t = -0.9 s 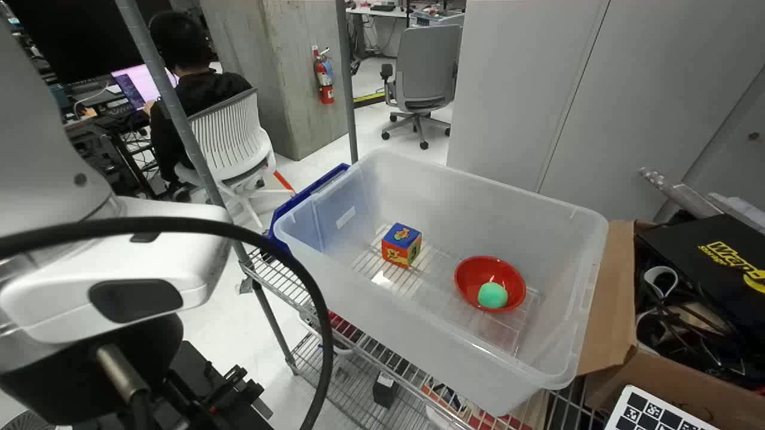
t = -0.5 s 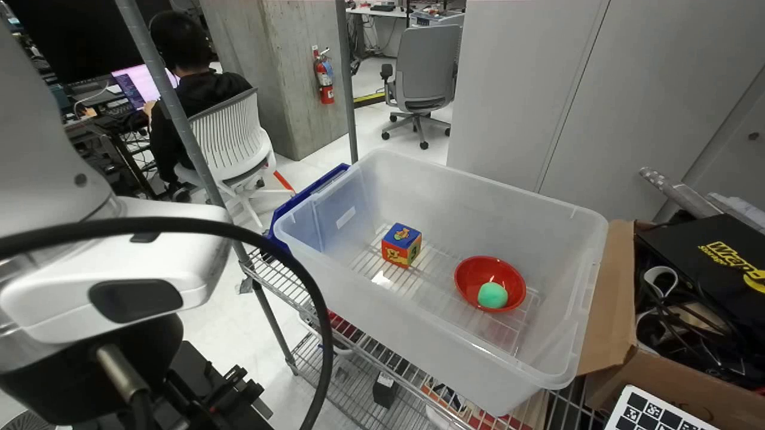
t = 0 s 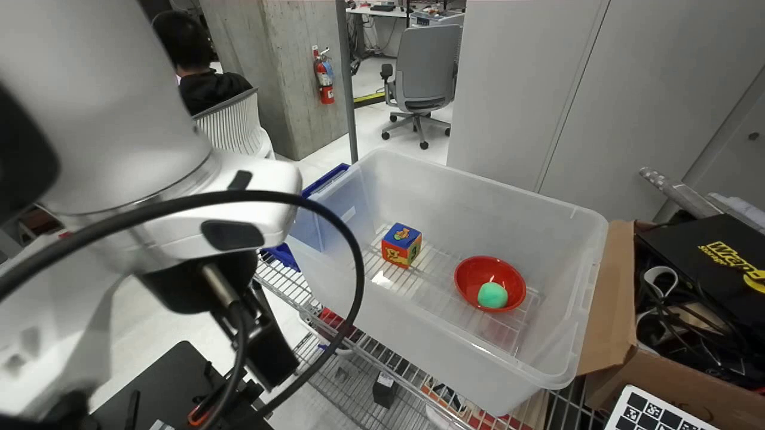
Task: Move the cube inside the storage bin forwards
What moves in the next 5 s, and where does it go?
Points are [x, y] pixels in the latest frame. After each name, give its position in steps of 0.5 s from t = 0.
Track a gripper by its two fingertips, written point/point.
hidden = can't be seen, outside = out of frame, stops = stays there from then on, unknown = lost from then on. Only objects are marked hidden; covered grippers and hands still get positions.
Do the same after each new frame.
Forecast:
colorful toy cube: [402, 245] [402, 245] [402, 245] [402, 245] [402, 245] [402, 244] [401, 241] [401, 245] [407, 258] [413, 269] [420, 281]
gripper: [283, 379]/[242, 325] [374, 262]/[344, 224] [433, 238]/[406, 207] [435, 257]/[411, 233] [417, 249]/[393, 230] [407, 247]/[394, 234] [406, 242]/[403, 238] [410, 234]/[408, 231] [409, 265]/[406, 261] [434, 268]/[432, 264] [427, 288]/[426, 284]

